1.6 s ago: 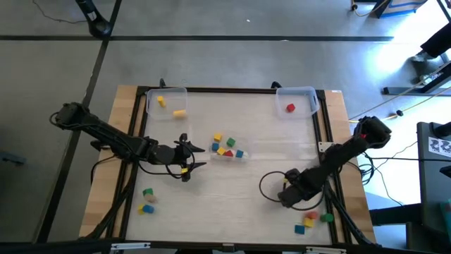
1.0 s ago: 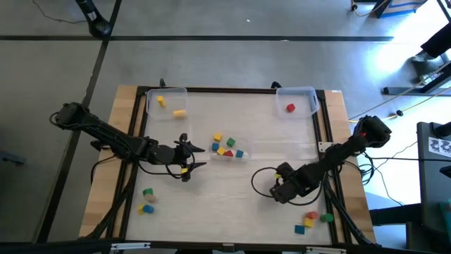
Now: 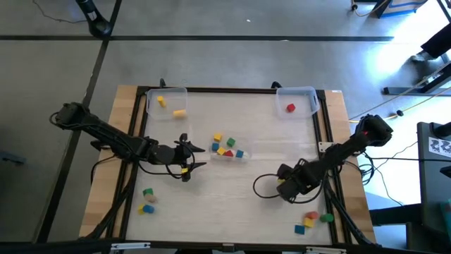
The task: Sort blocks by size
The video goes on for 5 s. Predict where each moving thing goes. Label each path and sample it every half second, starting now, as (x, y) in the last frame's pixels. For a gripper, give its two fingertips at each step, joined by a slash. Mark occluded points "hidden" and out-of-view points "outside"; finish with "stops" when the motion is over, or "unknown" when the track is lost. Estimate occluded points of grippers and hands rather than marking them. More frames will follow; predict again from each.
small yellow cube: hidden hidden hidden (244, 154) (241, 150) (237, 145) stops
robot's right gripper: (288, 188)/(295, 177) (286, 188)/(289, 181) (273, 185)/(276, 179) (241, 152)/(244, 146) (240, 141)/(244, 136) (238, 152)/(244, 142) (262, 197)/(266, 186) (287, 206)/(296, 198) (287, 235)/(296, 230) (297, 237)/(309, 233) (297, 231)/(309, 225)

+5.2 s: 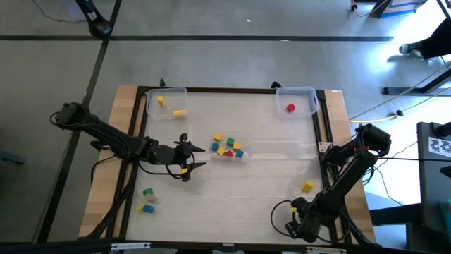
robot's right gripper: (297, 232)/(308, 226) (276, 214)/(285, 206) (267, 198)/(272, 186) (270, 193)/(274, 180) (268, 192)/(272, 181) (265, 189)/(266, 183) (246, 169)/(248, 163) (242, 147)/(247, 141) (250, 170)/(254, 159) (284, 188)/(292, 178) (305, 202)/(316, 195)

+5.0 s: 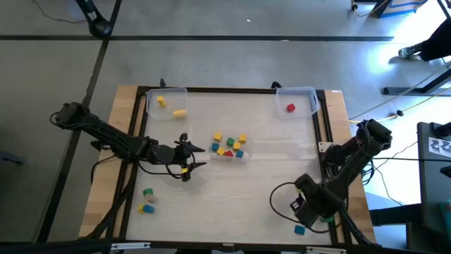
red cylinder block: hidden hidden hidden hidden hidden hidden (226, 176) (223, 175) (218, 171) (210, 159) (186, 123)
robot's left gripper: (205, 152)/(206, 163) (205, 152)/(206, 163) (205, 152)/(206, 163) (205, 152)/(206, 163) (205, 152)/(206, 163) (205, 153)/(206, 163) (214, 168)/(213, 178) (220, 167)/(218, 178) (220, 169)/(219, 176) (212, 162)/(211, 167) (184, 121)/(187, 125)
robot's right gripper: (305, 202)/(316, 195) (311, 218)/(322, 212) (308, 220)/(319, 214) (307, 219)/(317, 213) (309, 220)/(314, 217) (281, 207)/(285, 202) (235, 182)/(236, 175) (225, 179)/(225, 172) (220, 176)/(220, 169) (227, 179)/(227, 168) (239, 171)/(242, 160)

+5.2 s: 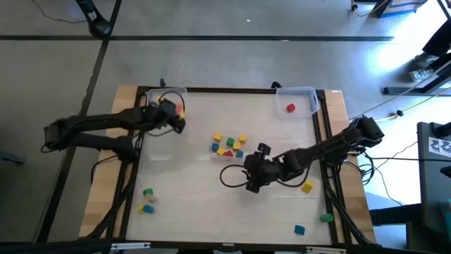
red cylinder block: (178, 109) hidden hidden hidden (168, 102) stops
robot's left gripper: (174, 113)/(178, 116) (171, 109)/(175, 112) (169, 107)/(176, 112) (176, 116)/(180, 124) (165, 166)/(167, 173) (149, 187)/(153, 193) (147, 193)/(151, 199) (147, 192)/(152, 198) (147, 194)/(151, 200) (148, 195)/(150, 199) (163, 171)/(165, 176)

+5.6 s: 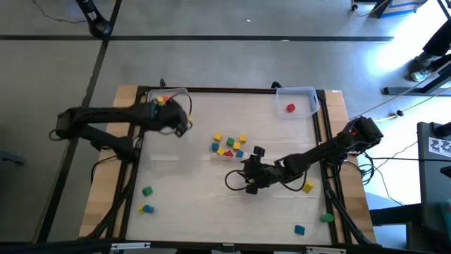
robot's left gripper: (172, 113)/(176, 117) (175, 101)/(179, 104) (174, 105)/(178, 108) (173, 104)/(179, 109) (173, 102)/(179, 108) (165, 152)/(168, 161) (161, 180)/(162, 190) (153, 201)/(154, 211) (146, 205)/(147, 215) stops
robot's right gripper: (238, 173)/(240, 163) (230, 179)/(232, 170) (225, 181)/(227, 171) stops

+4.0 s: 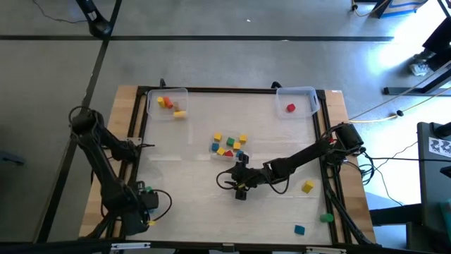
blue cylinder block: (148, 209) (148, 209) (148, 209) hidden hidden hidden hidden hidden hidden (171, 110) hidden
robot's left gripper: (146, 205)/(147, 215) (149, 203)/(149, 214) (147, 202)/(147, 213) (149, 204)/(149, 209) (165, 180)/(166, 185) (174, 132)/(176, 136) (168, 107)/(172, 110) (169, 109)/(173, 112) (167, 108)/(174, 112) (173, 93)/(179, 99) (184, 116)/(188, 124)
robot's right gripper: (225, 181)/(226, 172) (225, 181)/(226, 172) (225, 181)/(226, 172) (225, 181)/(226, 172) (230, 185)/(230, 175) (241, 179)/(242, 169) (242, 176)/(243, 166) (242, 175)/(243, 165) (242, 174)/(243, 164) (253, 179)/(254, 169) (286, 196)/(292, 189)

